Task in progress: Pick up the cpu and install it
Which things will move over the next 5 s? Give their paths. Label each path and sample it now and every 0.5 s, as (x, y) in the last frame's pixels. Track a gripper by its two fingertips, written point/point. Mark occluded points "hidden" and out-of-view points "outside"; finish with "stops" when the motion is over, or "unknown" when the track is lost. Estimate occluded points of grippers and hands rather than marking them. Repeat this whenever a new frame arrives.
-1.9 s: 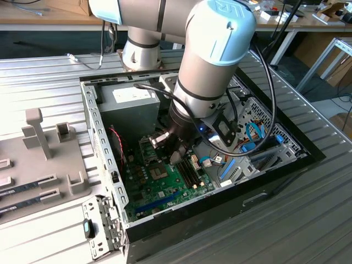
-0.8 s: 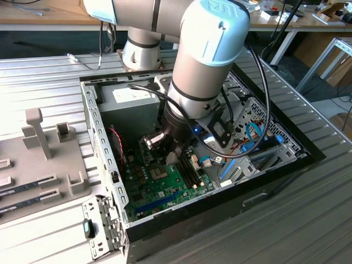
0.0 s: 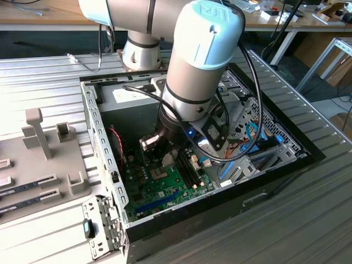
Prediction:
square silver CPU chip: (168, 160) (165, 162) (164, 165) (163, 167) (162, 168) (161, 169) stops
gripper: (173, 158)/(159, 163) (172, 160)/(157, 164) (170, 163)/(155, 167) (169, 165)/(154, 169) (167, 167)/(153, 172) stops

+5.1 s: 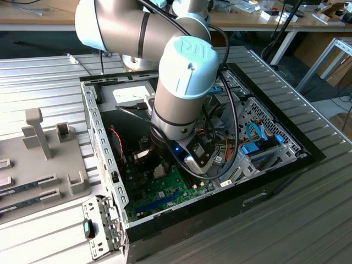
gripper: (166, 168)/(151, 172) (166, 168)/(152, 173) (167, 169)/(152, 173) (167, 169)/(152, 173) (169, 168)/(150, 174) (169, 167)/(150, 173) (170, 165)/(150, 171) (170, 164)/(151, 170) (165, 166)/(156, 169) (161, 167)/(160, 167) (160, 167)/(159, 168)

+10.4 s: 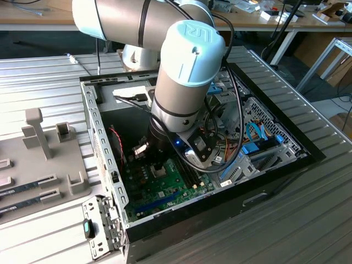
gripper: (157, 166)/(157, 166) (158, 166)/(157, 166) (160, 165)/(155, 167) (164, 164)/(150, 168) (165, 166)/(152, 170) stops

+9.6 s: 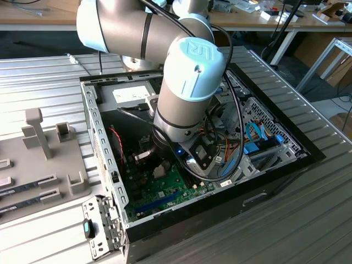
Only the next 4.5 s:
gripper: (168, 168)/(150, 174) (167, 166)/(152, 171) (166, 166)/(157, 168) (166, 164)/(165, 164) (171, 159)/(171, 159) (174, 157)/(174, 157) (174, 156)/(174, 156) (177, 152)/(177, 152) (176, 146)/(176, 146) (174, 144)/(174, 144)

